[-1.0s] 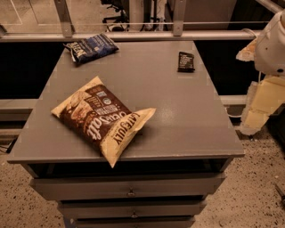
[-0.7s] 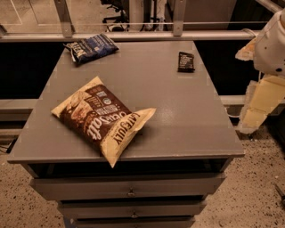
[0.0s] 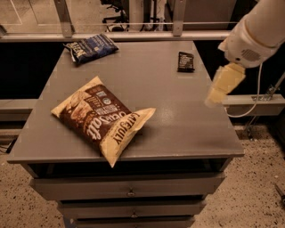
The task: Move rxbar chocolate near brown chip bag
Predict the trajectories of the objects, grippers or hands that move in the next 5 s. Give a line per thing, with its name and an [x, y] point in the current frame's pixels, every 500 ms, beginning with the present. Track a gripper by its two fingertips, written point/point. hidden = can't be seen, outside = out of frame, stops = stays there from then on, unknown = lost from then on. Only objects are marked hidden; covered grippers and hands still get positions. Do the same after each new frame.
black rxbar chocolate bar: [186, 62] [186, 62] [186, 62] [186, 62] [186, 62] [185, 63] [181, 67] [183, 66] [178, 67] [170, 68] [159, 75]
robot gripper with yellow fingers: [210, 103]/[220, 47] [193, 87]/[213, 43] [181, 72]/[206, 39] [175, 68]/[200, 41] [168, 67]/[191, 45] [169, 69]/[187, 52] [171, 66]/[180, 59] [174, 64]/[178, 61] [170, 65]/[174, 61] [161, 66]/[165, 62] [150, 73]/[153, 69]

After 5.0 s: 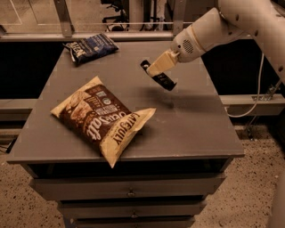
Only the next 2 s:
black rxbar chocolate bar: [159, 75] [153, 86] [150, 94] [151, 99] [155, 105]
robot gripper with yellow fingers: [150, 73]/[153, 69] [143, 84]/[147, 80] [140, 93]/[144, 88] [142, 98]/[147, 88] [147, 103]/[154, 85]

